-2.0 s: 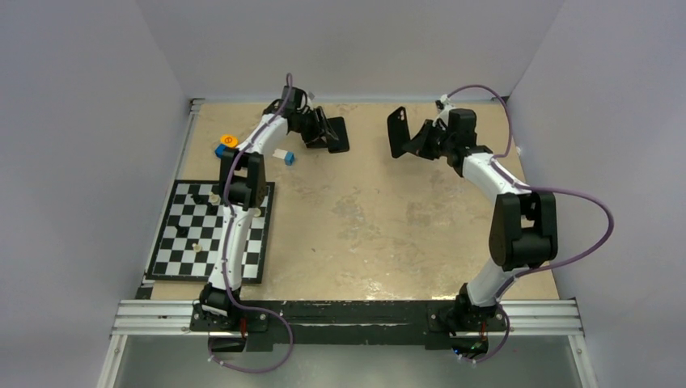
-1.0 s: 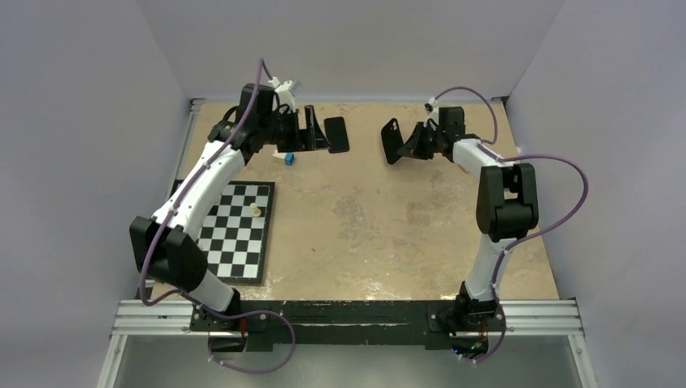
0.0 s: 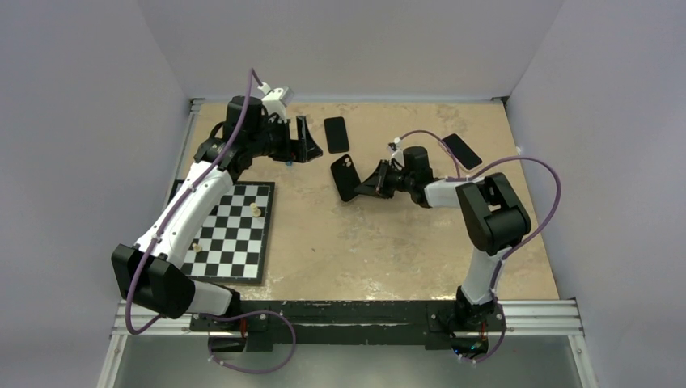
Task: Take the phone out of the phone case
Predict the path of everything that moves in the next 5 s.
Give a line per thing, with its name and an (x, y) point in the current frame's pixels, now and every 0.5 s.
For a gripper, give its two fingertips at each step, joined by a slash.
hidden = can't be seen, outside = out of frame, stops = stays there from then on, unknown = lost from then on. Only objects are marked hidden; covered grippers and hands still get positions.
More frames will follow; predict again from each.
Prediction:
phone in pink case: (461, 151) (461, 151) (461, 151) (461, 151) (461, 151) (459, 152) (455, 153) (445, 151) (447, 150) (441, 154) (427, 169)
robot's left gripper: (298, 149)/(321, 152) (300, 148)/(322, 150) (300, 148)/(323, 150) (301, 148)/(323, 151) (305, 148)/(326, 151) (312, 148)/(330, 150) stops
robot's right gripper: (358, 190)/(358, 190) (353, 195)/(354, 196) (343, 193)/(355, 203) (370, 176)/(393, 180) (465, 124)/(478, 135) (481, 130)/(490, 143) (457, 142)/(468, 157) (435, 147)/(457, 161) (440, 140)/(460, 157) (437, 144)/(456, 155) (417, 166)/(438, 169)

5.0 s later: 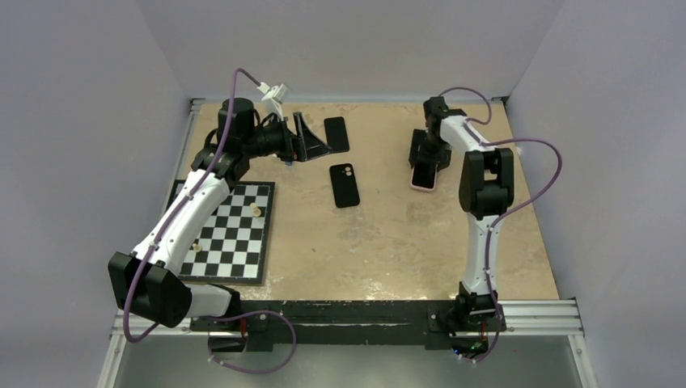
phone in pink case: (426, 170) (403, 173) (387, 164) (363, 177) (352, 179) (335, 169) (328, 154) (333, 146) (329, 140) (325, 137) (324, 136)
robot's left gripper: (315, 148)/(331, 149) (314, 148)/(330, 149) (325, 155)/(337, 151) (342, 166)/(353, 162) (352, 173)/(356, 172) (337, 164)/(339, 164) (315, 151)/(317, 151) (322, 142)/(322, 141) (315, 138)/(315, 137) (312, 135)/(312, 135) (311, 134)/(311, 133)
robot's right gripper: (415, 168)/(436, 171) (409, 182)/(429, 176) (381, 168)/(400, 153) (362, 187)/(378, 168) (351, 189)/(366, 168) (352, 189)/(371, 167) (370, 172)/(390, 170) (361, 165)/(362, 168) (348, 145)/(347, 146) (340, 132)/(340, 132) (336, 128)/(336, 128)

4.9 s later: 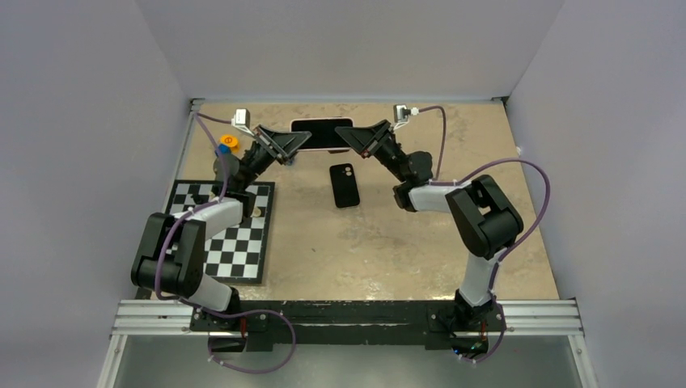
phone in pink case: (322, 134) (338, 149) (353, 163) (369, 178) (366, 180) (364, 181) (363, 179) (361, 171) (360, 168) (362, 171) (364, 176)
robot's left gripper: (311, 134)/(311, 133) (309, 147)/(319, 139) (328, 148)/(341, 156) (353, 172)/(358, 182) (354, 178)/(359, 187) (355, 177)/(361, 184) (360, 179)/(360, 180) (359, 172)/(359, 173) (358, 166)/(358, 170) (326, 174)/(333, 178) (335, 198)/(340, 202)
robot's right gripper: (336, 127)/(336, 127) (377, 128)/(377, 128) (378, 160)/(379, 160) (375, 166)/(376, 165) (372, 168)/(372, 167) (371, 169)/(371, 167) (367, 165)/(367, 163) (365, 160)/(365, 157) (364, 152)/(364, 151) (368, 153)/(368, 153) (369, 160)/(369, 160)

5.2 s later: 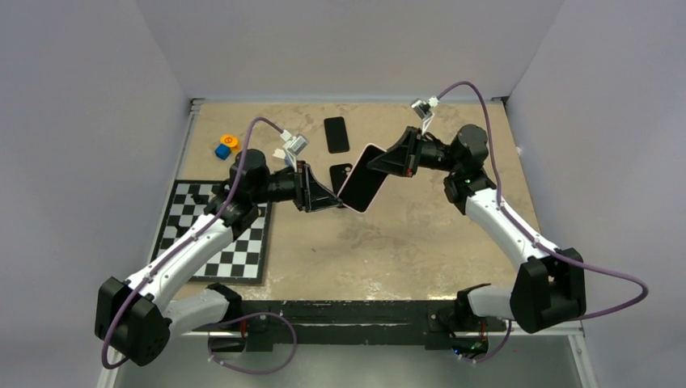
robot's left gripper: (338, 198)/(342, 201) (343, 205)/(343, 205) (344, 206)/(344, 207) (344, 209)/(344, 209) (343, 215)/(343, 215) (336, 209)/(335, 233) (342, 199)/(341, 218) (347, 198)/(347, 203) (347, 205)/(346, 208) (350, 205)/(349, 209) (345, 198)/(342, 218)
robot's right gripper: (368, 163)/(368, 162) (367, 170)/(367, 169) (366, 168)/(365, 167) (366, 168)/(365, 168) (356, 167)/(354, 168) (368, 154)/(367, 154) (364, 151)/(364, 151) (363, 153)/(362, 152) (361, 154)/(360, 154) (356, 155)/(355, 156) (353, 150)/(353, 151)

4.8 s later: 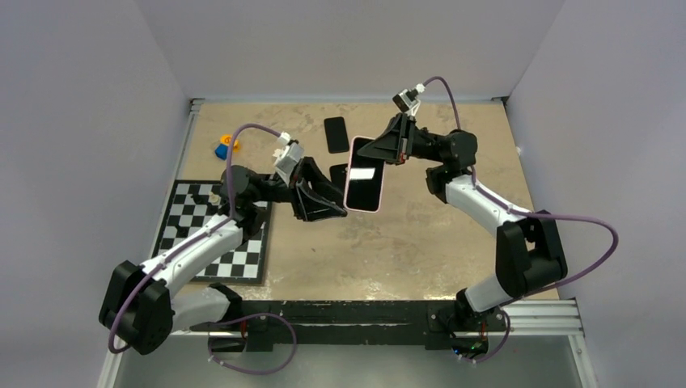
phone in pink case: (364, 175) (359, 173) (362, 172) (364, 174) (364, 172) (364, 164) stops
robot's left gripper: (350, 199)/(347, 212) (345, 201)/(345, 207) (346, 203)/(346, 204) (352, 205)/(351, 206) (348, 172)/(351, 186) (340, 193)/(344, 208) (345, 194)/(347, 201) (348, 189)/(349, 194) (350, 193)/(350, 194) stops
robot's right gripper: (357, 152)/(356, 152) (351, 150)/(351, 150) (352, 149)/(351, 148) (358, 150)/(357, 150) (350, 151)/(349, 152) (355, 136)/(355, 136) stops

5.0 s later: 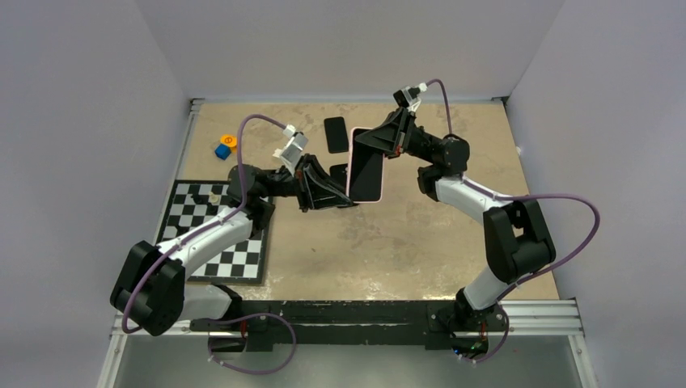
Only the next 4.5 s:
phone in pink case: (366, 165) (368, 163) (367, 166) (372, 158) stops
robot's left gripper: (353, 197)/(353, 198) (355, 194)/(355, 196) (345, 173)/(345, 173) (340, 188)/(346, 205) (353, 191)/(355, 197) (355, 184)/(357, 188) (355, 184)/(357, 188) (355, 183)/(357, 190) (355, 185)/(358, 192) (353, 180)/(359, 184)
robot's right gripper: (355, 137)/(353, 138) (356, 135)/(354, 136) (351, 137)/(350, 138) (362, 126)/(361, 126) stops

